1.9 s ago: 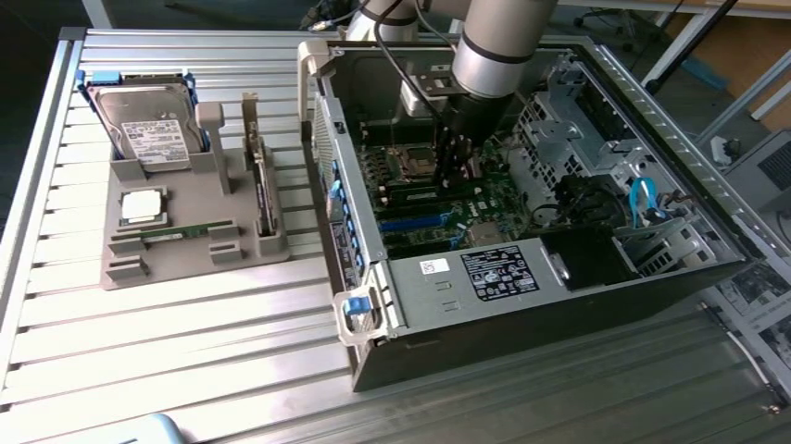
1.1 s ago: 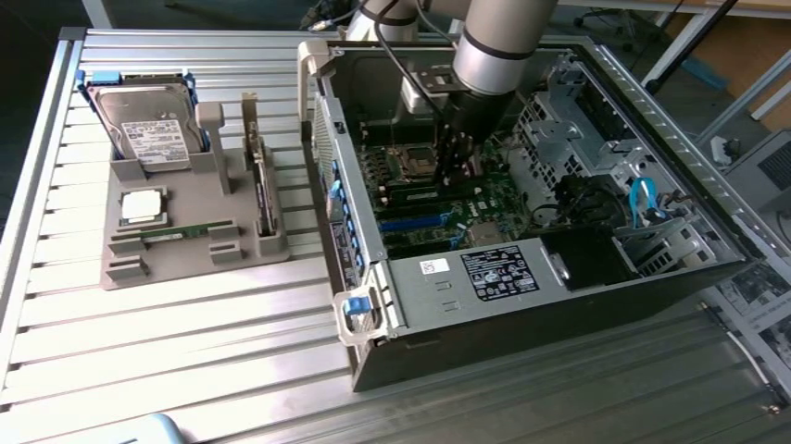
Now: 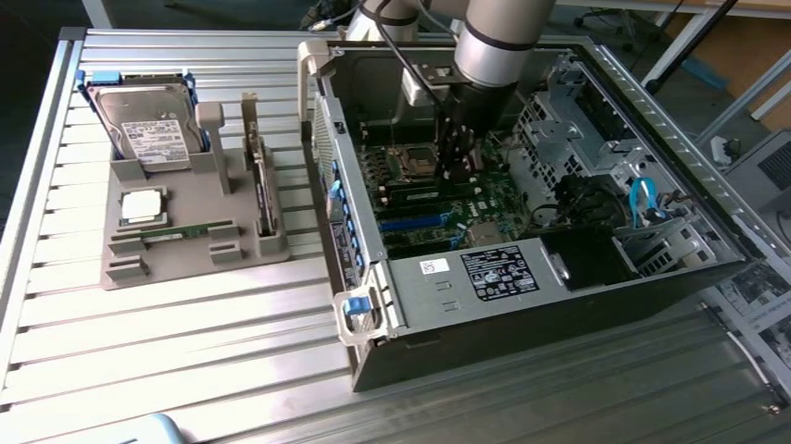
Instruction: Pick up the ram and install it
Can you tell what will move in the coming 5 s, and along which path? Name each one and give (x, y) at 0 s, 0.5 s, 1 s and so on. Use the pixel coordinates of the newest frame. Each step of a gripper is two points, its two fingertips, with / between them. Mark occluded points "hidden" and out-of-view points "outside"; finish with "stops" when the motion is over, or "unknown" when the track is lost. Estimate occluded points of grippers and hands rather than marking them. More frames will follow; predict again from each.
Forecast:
gripper: (442, 178)/(446, 186) (444, 180)/(444, 181) (445, 178)/(445, 179) (446, 175)/(446, 176) (448, 171)/(448, 171) (449, 167)/(449, 168) (449, 167)/(449, 167) (451, 167)/(451, 167) (458, 167)/(458, 167) (465, 166)/(466, 166) (473, 165)/(473, 166)

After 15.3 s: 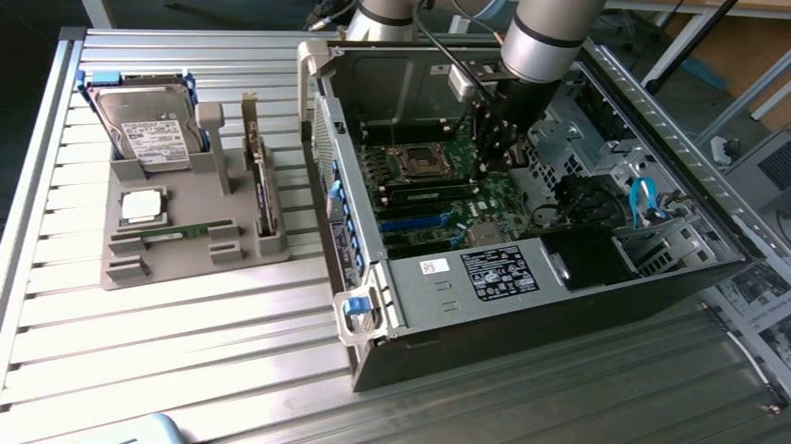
gripper: (479, 176)/(479, 176) (471, 177)/(471, 177) (462, 177)/(463, 178) (452, 178)/(452, 179) (443, 179)/(444, 180) (430, 181)/(430, 181) (422, 183)/(422, 183) (418, 185)/(418, 186) (415, 187)/(415, 187) stops

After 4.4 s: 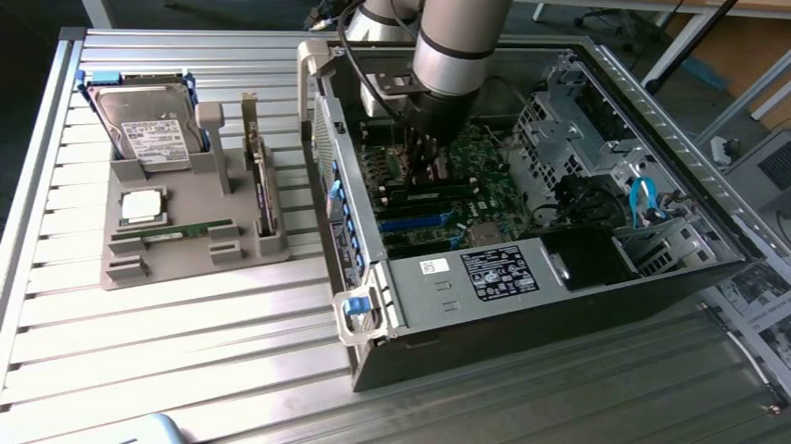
gripper: (414, 188)/(414, 189) (413, 190)/(413, 190) (412, 192)/(412, 192) (413, 187)/(413, 187) (415, 181)/(415, 182) (417, 175)/(417, 176) (421, 173)/(421, 173) (427, 170)/(427, 170) (436, 168)/(436, 168) (444, 165)/(444, 166) (451, 163)/(452, 163)

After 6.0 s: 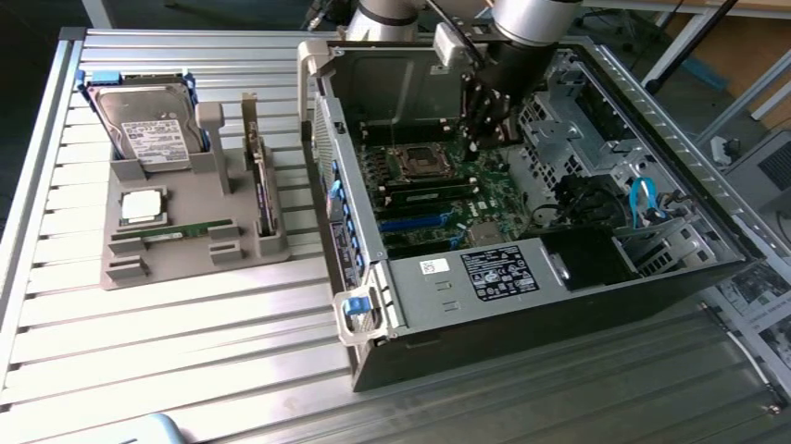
gripper: (468, 157)/(468, 158) (478, 148)/(478, 148) (487, 133)/(488, 133) (493, 124)/(494, 124) stops

